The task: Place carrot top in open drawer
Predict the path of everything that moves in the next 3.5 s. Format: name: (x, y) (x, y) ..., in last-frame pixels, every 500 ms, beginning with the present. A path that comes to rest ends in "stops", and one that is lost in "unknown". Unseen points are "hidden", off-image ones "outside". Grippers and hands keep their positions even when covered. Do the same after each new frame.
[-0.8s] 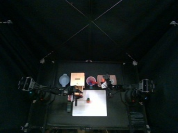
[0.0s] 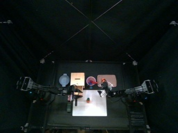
orange carrot top with green leaves: (88, 100) (88, 100) (88, 100) (88, 100) (86, 98) (80, 92) (78, 91) (78, 91)
robot's left gripper: (80, 95) (77, 94) (76, 94) (76, 94) (73, 91) stops
robot's right gripper: (100, 91) (94, 98) (91, 100) (89, 100) (87, 98) (81, 93) (78, 90) (78, 90)

